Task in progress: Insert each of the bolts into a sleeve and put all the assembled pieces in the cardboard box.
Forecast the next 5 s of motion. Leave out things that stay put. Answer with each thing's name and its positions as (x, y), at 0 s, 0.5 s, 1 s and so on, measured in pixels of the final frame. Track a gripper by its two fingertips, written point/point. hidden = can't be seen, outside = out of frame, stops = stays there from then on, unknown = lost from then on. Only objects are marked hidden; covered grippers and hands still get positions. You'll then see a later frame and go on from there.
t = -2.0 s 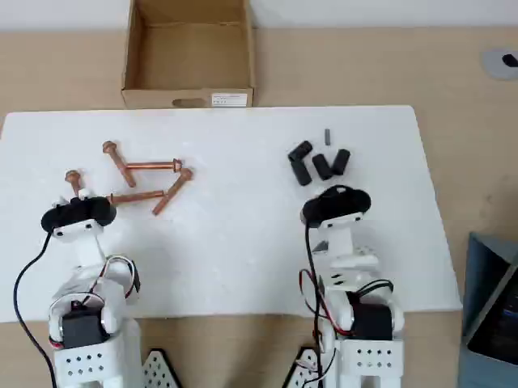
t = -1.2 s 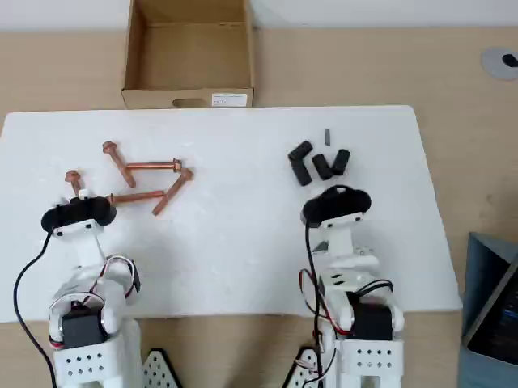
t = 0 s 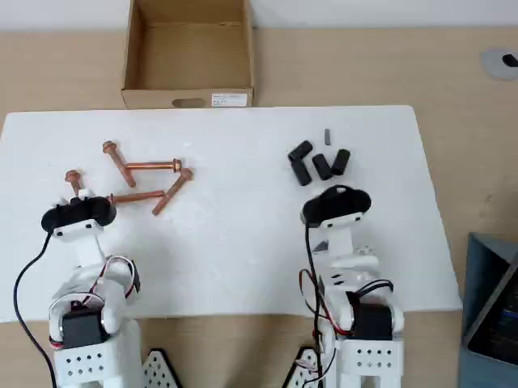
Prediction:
left gripper: (97, 250)/(104, 248) (100, 250)/(106, 248) (100, 248)/(107, 247) (99, 240)/(106, 238) (94, 223)/(102, 222) (93, 205)/(101, 204) (101, 184)/(110, 184) (108, 178)/(118, 176) stops
right gripper: (329, 241)/(337, 240) (329, 241)/(337, 240) (331, 239)/(338, 238) (335, 232)/(343, 231) (341, 213)/(349, 212) (345, 179)/(355, 178) (346, 148)/(357, 148) (345, 140)/(363, 142) (341, 148)/(364, 151) (332, 154)/(356, 157) (330, 157)/(352, 160)

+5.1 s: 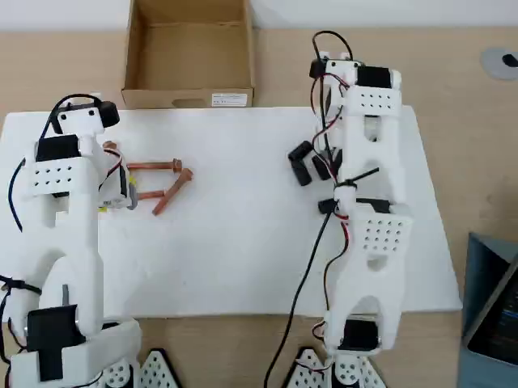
black sleeve: (338, 162) (339, 164) (342, 164) (347, 148) hidden hidden hidden hidden hidden hidden hidden
left gripper: (112, 179)/(121, 178) (112, 179)/(121, 178) (112, 179)/(121, 178) (111, 179)/(120, 178) (105, 170)/(115, 168) (82, 167)/(93, 162) (62, 172)/(76, 165) (63, 177)/(79, 170) (64, 182)/(82, 174) (67, 185)/(85, 178) (74, 185)/(90, 180)
right gripper: (329, 157)/(352, 160) (331, 159)/(350, 162) (334, 160)/(351, 162) (339, 143)/(355, 145) (353, 130)/(370, 133) (367, 148)/(384, 151) (372, 167)/(389, 170) (372, 167)/(389, 170) (372, 167)/(389, 170) (372, 174)/(390, 175) (373, 190)/(390, 189)

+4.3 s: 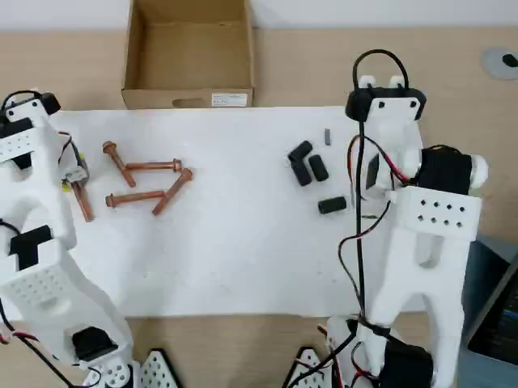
copper bolt: (80, 196) (84, 199) (89, 202) (93, 205) (120, 210) (147, 215) (171, 216) (189, 211) (208, 206) (217, 222) (222, 233)
black sleeve: hidden hidden hidden (379, 205) (331, 209) (283, 213) (250, 218) (241, 226) (231, 234) (229, 238) (229, 239)
left gripper: (65, 185)/(83, 177) (71, 185)/(88, 179) (78, 185)/(93, 181) (84, 185)/(97, 183) (107, 193)/(120, 189) (129, 201)/(142, 195) (150, 203)/(164, 196) (169, 197)/(185, 191) (188, 191)/(205, 185) (200, 212)/(218, 206) (206, 225)/(225, 220)
right gripper: (372, 167)/(389, 170) (373, 183)/(390, 184) (373, 199)/(390, 198) (373, 215)/(391, 212) (326, 220)/(343, 213) (279, 224)/(295, 215) (247, 230)/(262, 218) (238, 238)/(252, 225) (228, 245)/(242, 231) stops

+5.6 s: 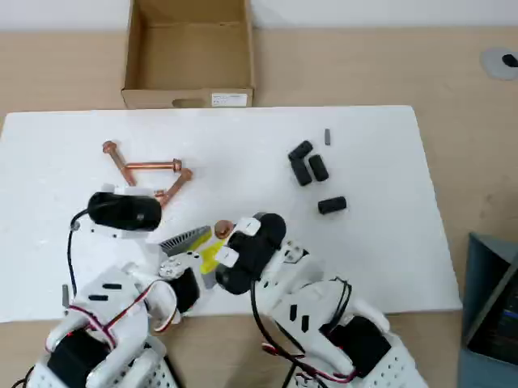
copper bolt: (231, 242) (231, 242) (266, 226) hidden hidden hidden hidden hidden hidden (199, 69) (182, 66)
black sleeve: (229, 240) (229, 240) hidden hidden hidden hidden hidden hidden hidden (199, 68) (182, 65)
left gripper: (208, 228)/(229, 235) (176, 205)/(195, 207) (92, 212)/(104, 209) (100, 235)/(110, 232) (101, 239)/(111, 237) stops
right gripper: (226, 248)/(239, 234) (226, 248)/(239, 234) (259, 232)/(274, 221) (268, 190)/(284, 180) (241, 108)/(257, 100) (212, 67)/(227, 59) (201, 69)/(215, 60) (199, 72)/(214, 63) (198, 74)/(220, 59) (206, 63)/(229, 48) (214, 48)/(236, 35)

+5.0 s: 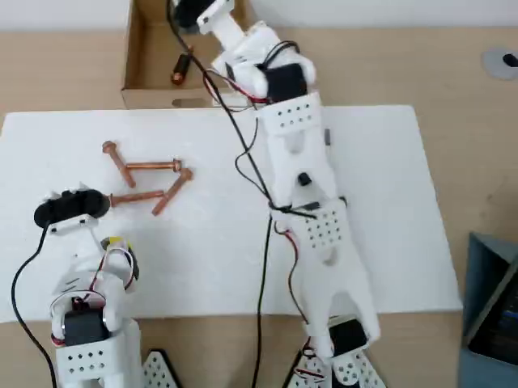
black sleeve: (300, 172) (300, 172) hidden hidden (300, 172) (298, 172) (301, 173) (303, 174) (304, 165) (307, 154) hidden
left gripper: (101, 239)/(111, 237) (101, 239)/(111, 237) (101, 239)/(111, 237) (101, 239)/(111, 237) (101, 239)/(111, 237) (101, 239)/(111, 237) (101, 239)/(111, 237) (101, 239)/(111, 237) (101, 239)/(111, 237) (102, 236)/(112, 234) (105, 228)/(115, 226)
right gripper: (214, 48)/(236, 35) (255, 53)/(279, 39) (275, 98)/(299, 87) (295, 143)/(318, 135) (289, 161)/(312, 153) (286, 170)/(308, 161) (290, 170)/(309, 162) (293, 172)/(309, 164) (295, 163)/(310, 156) (309, 160)/(325, 155) (339, 182)/(355, 179)

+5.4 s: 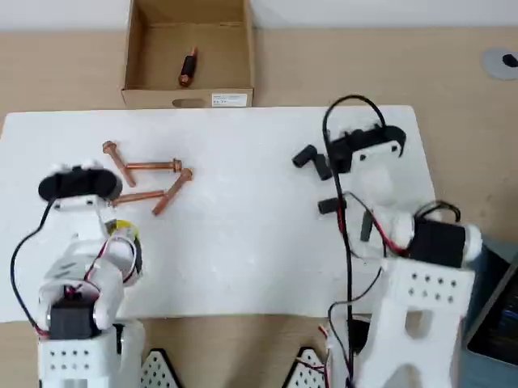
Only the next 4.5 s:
copper bolt: (172, 192) (172, 192) (172, 192) (172, 192) (172, 192) (172, 194) (172, 196) (172, 199) (171, 209) (170, 218)
left gripper: (107, 221)/(117, 220) (128, 200)/(142, 200) (150, 178)/(167, 179) (167, 163)/(187, 167) (172, 175)/(191, 179) (172, 174)/(188, 178) (171, 174)/(185, 177) (170, 173)/(182, 175) (164, 189)/(177, 188) (157, 205)/(173, 201)
right gripper: (363, 199)/(380, 199) (368, 206)/(385, 206) (373, 213)/(391, 213) (377, 218)/(395, 219) (377, 218)/(395, 219) (380, 220)/(398, 220) (384, 222)/(401, 221) (387, 224)/(405, 222) (363, 222)/(381, 220) (340, 221)/(357, 217)

